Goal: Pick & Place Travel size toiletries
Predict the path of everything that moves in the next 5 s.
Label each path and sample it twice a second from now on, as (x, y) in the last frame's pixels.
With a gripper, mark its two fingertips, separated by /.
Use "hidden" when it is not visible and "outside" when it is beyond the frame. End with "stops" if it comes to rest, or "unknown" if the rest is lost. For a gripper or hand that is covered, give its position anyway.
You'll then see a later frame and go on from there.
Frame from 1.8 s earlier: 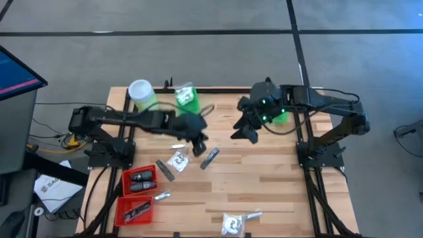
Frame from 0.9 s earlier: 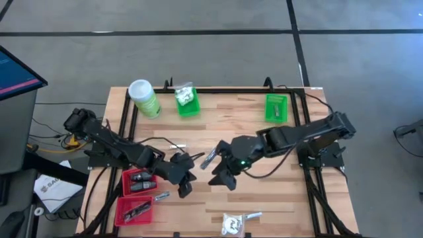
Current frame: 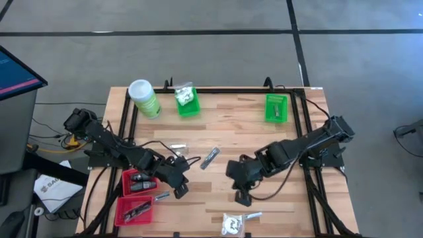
robot's left gripper: (188, 181)/(188, 181) (188, 185)/(188, 185) (182, 181)/(182, 181) (169, 170)/(169, 170) (170, 169)/(170, 169) (173, 169)/(173, 169) (174, 170)/(174, 170) (179, 170)/(179, 170) (187, 173)/(187, 173) (194, 175)/(194, 175) (198, 174)/(198, 174)
robot's right gripper: (233, 190)/(233, 189) (254, 213)/(254, 213) (257, 229)/(257, 228) (254, 219)/(255, 217) (256, 222)/(255, 213) (254, 225)/(253, 213) (255, 216)/(255, 208) (250, 211)/(250, 207) (246, 211)/(247, 210) (243, 210)/(243, 209) (235, 192)/(235, 190)

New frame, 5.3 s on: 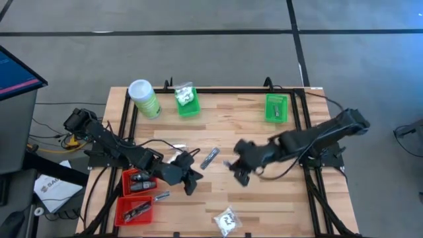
small silver toiletry tube: (230, 166) (247, 139) (263, 113) (273, 97) hidden hidden (273, 116) stops
robot's left gripper: (202, 176)/(202, 176) (208, 177)/(208, 177) (212, 165)/(212, 165) (213, 156)/(213, 156) (210, 140)/(210, 140) (210, 142)/(210, 142) (210, 139)/(210, 139) (209, 140)/(209, 140) (199, 147)/(199, 147) (184, 152)/(184, 152) (168, 160)/(168, 160)
robot's right gripper: (230, 169)/(231, 168) (245, 124)/(246, 123) (267, 93)/(269, 93) (274, 105)/(275, 105) (276, 118)/(277, 118) (272, 117)/(276, 117) (263, 103)/(270, 101) (242, 96)/(246, 93) (233, 121)/(234, 119) (231, 130)/(232, 129) (229, 127)/(229, 127)

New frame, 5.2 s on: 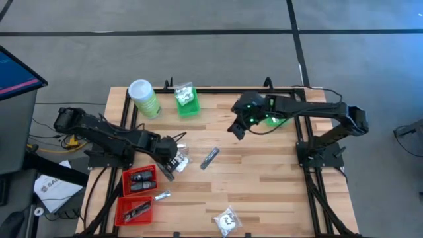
clear bag of white items: (180, 161) (182, 163) (193, 158) (196, 160) (195, 163) (195, 164) (194, 166) (197, 165) (201, 160) (211, 139) (212, 147)
robot's left gripper: (169, 161)/(169, 161) (178, 169)/(178, 169) (190, 163)/(190, 163) (192, 165)/(192, 165) (191, 170)/(191, 170) (191, 172)/(191, 172) (191, 172)/(191, 172) (191, 171)/(191, 171) (192, 171)/(192, 171) (195, 155)/(195, 155) (196, 140)/(197, 143)
robot's right gripper: (228, 131)/(228, 131) (217, 143)/(218, 142) (209, 151)/(211, 149) (202, 154)/(205, 153) (199, 157)/(202, 156) (191, 156)/(195, 154) (195, 160)/(198, 157) (197, 166)/(199, 163) (202, 157)/(202, 157) (210, 139)/(210, 139) (217, 146)/(217, 146)

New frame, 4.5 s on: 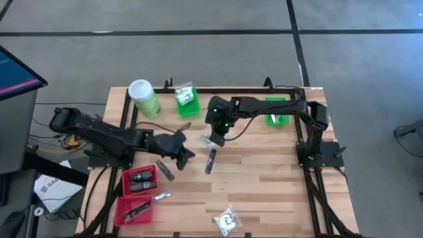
clear bag of white items: (211, 139) (212, 147) (213, 150) (215, 151) (216, 153) (216, 154) (210, 141) (195, 106) (186, 95) (185, 99) (186, 100)
robot's left gripper: (195, 155)/(195, 155) (196, 140)/(197, 143) (209, 138)/(210, 145) (215, 146)/(215, 151) (217, 145)/(217, 151) (217, 148)/(217, 148) (215, 147)/(215, 147) (198, 101)/(198, 101) (183, 94)/(183, 94) (183, 100)/(183, 100) (182, 96)/(183, 96)
robot's right gripper: (210, 139)/(210, 139) (217, 146)/(217, 146) (215, 147)/(215, 147) (224, 150)/(224, 150) (223, 151)/(223, 151) (223, 151)/(223, 151) (224, 150)/(223, 144) (225, 132)/(225, 123) stops

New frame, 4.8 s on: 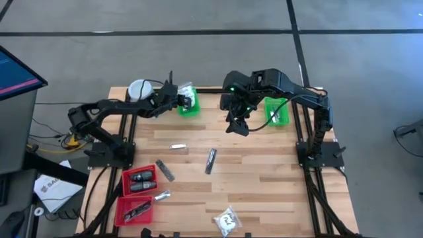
robot's left gripper: (184, 96)/(184, 96) (179, 99)/(181, 100) (187, 97)/(188, 98) (192, 108)/(192, 108) (185, 109)/(185, 109) (182, 100)/(182, 100) (192, 101)/(192, 101) (201, 126)/(201, 126) (201, 150)/(201, 150) (195, 177)/(195, 177) (173, 181)/(173, 181)
robot's right gripper: (227, 131)/(227, 122) (227, 131)/(227, 122) (227, 132)/(227, 122) (227, 131)/(226, 122) (227, 130)/(226, 121) (227, 129)/(226, 120) (229, 131)/(228, 121) (234, 140)/(233, 131) (231, 163)/(232, 153) (234, 190)/(234, 189) (228, 213)/(228, 213)

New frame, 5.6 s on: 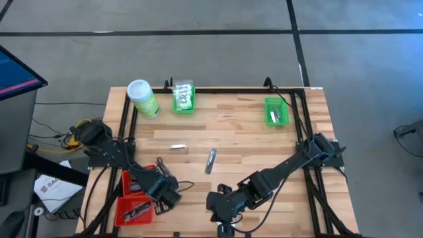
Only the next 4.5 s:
slim dark wrapped packet: (165, 170) (165, 170) hidden hidden hidden hidden (182, 166) stops
robot's left gripper: (158, 195)/(158, 195) (161, 196)/(161, 196) (176, 192)/(176, 192) (174, 173)/(174, 173) (167, 171)/(167, 171) (184, 172)/(184, 172) (182, 149)/(182, 149) (175, 145)/(175, 145) (188, 155)/(188, 155) (190, 159)/(190, 159)
robot's right gripper: (212, 220)/(212, 220) (207, 222)/(207, 222) (210, 220)/(210, 220) (214, 212)/(214, 212) (220, 200)/(220, 200) (228, 180)/(228, 180) (237, 166)/(237, 166) (241, 156)/(241, 156) (234, 160)/(234, 160) (215, 152)/(215, 152)

